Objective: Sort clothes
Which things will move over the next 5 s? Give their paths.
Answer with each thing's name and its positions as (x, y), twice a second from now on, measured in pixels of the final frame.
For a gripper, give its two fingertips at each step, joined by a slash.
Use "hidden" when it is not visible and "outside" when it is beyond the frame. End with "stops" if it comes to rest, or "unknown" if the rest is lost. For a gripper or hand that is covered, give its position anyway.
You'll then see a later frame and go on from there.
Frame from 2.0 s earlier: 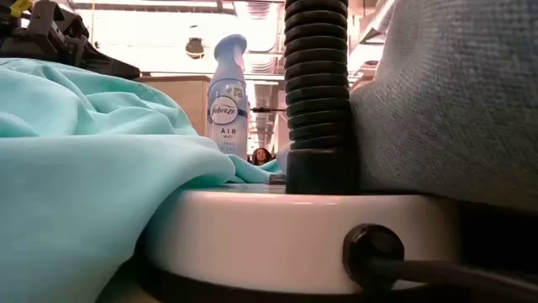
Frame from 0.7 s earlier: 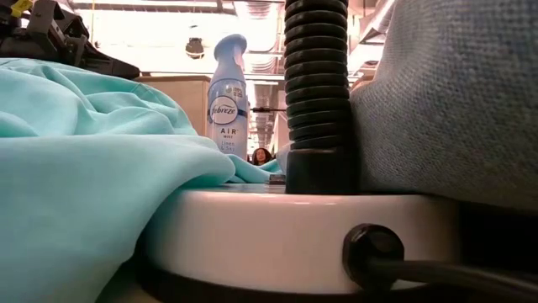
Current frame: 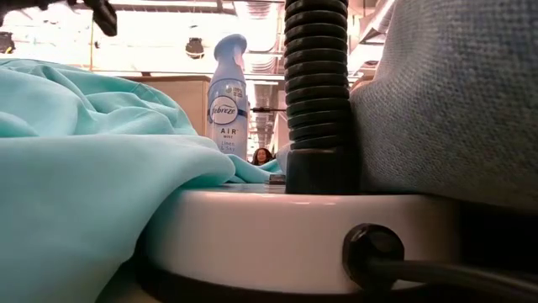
turquoise garment: (92, 160) (92, 160) (92, 160) (92, 160) (92, 160) (92, 161) (92, 169) (94, 172) (107, 104) (144, 43) (220, 34)
robot's left gripper: outside outside outside outside outside (72, 59)/(55, 13) (47, 154)/(27, 138) outside outside outside outside
robot's right gripper: (446, 17)/(442, 23) outside outside outside outside outside outside outside outside outside outside

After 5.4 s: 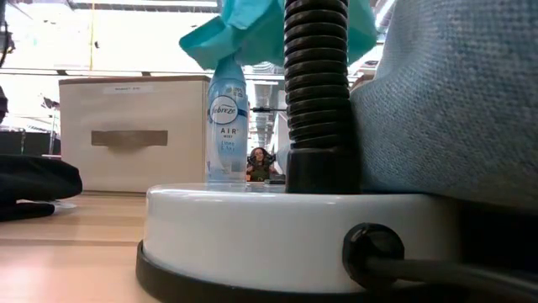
turquoise garment: (282, 27) (324, 29) (349, 46) (346, 57) (346, 61) (343, 74) (343, 74) (345, 87) stops
robot's left gripper: outside outside outside outside outside (385, 28)/(387, 27) (388, 28)/(391, 23) (385, 23)/outside (344, 24)/outside (316, 63)/(336, 45) (318, 89)/(339, 71)

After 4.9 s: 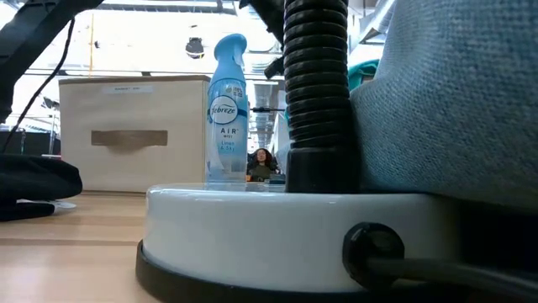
turquoise garment: (345, 88) (346, 88) (347, 86) (352, 79) (357, 73) (362, 66) (364, 62) (364, 63) (365, 61) (366, 53) (367, 45)
robot's left gripper: (319, 85)/(339, 67) (326, 92)/(342, 78) (346, 73)/(346, 72) outside outside (392, 11)/outside outside (354, 24)/outside (326, 54)/(346, 32) (363, 76)/(383, 50) (380, 29)/(381, 28)

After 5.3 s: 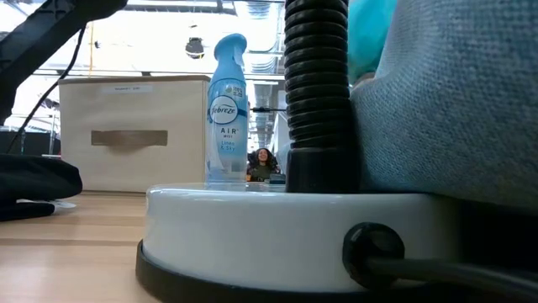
turquoise garment: (368, 40) (368, 64) (367, 78) (367, 81) (367, 81) (368, 73) (375, 46) (372, 71) stops
robot's left gripper: outside (386, 9)/outside (358, 26)/outside (348, 75)/(368, 58) (358, 83)/(369, 74) (367, 53)/(367, 53) (389, 2)/(390, 2) (387, 49)/(401, 27) outside outside outside

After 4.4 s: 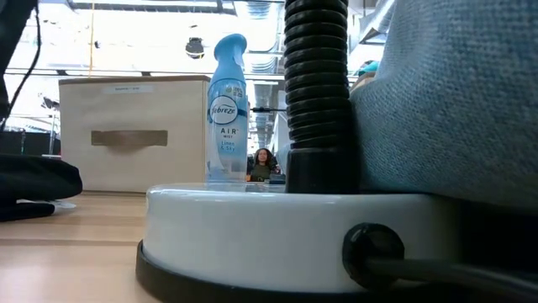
light blue jeans: (450, 109) (450, 109) (450, 109) (450, 109) (450, 109) (452, 112) (452, 107) (451, 99) (450, 96) (450, 101) (450, 104)
robot's right gripper: outside outside outside (517, 0)/(486, 50) (515, 79)/(490, 117) outside/(514, 169) (534, 129)/(523, 139) (490, 23)/(489, 26) outside outside/(524, 28) outside

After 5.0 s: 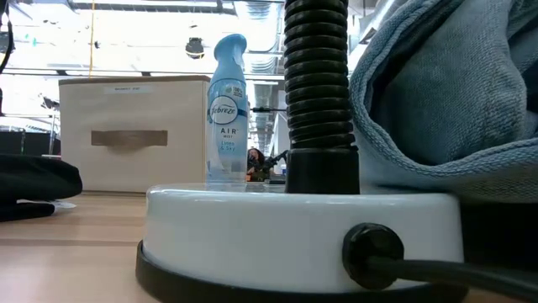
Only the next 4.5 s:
light blue jeans: (450, 104) (450, 104) (451, 106) (449, 97) (447, 88) (446, 78) (444, 97) (449, 118) stops

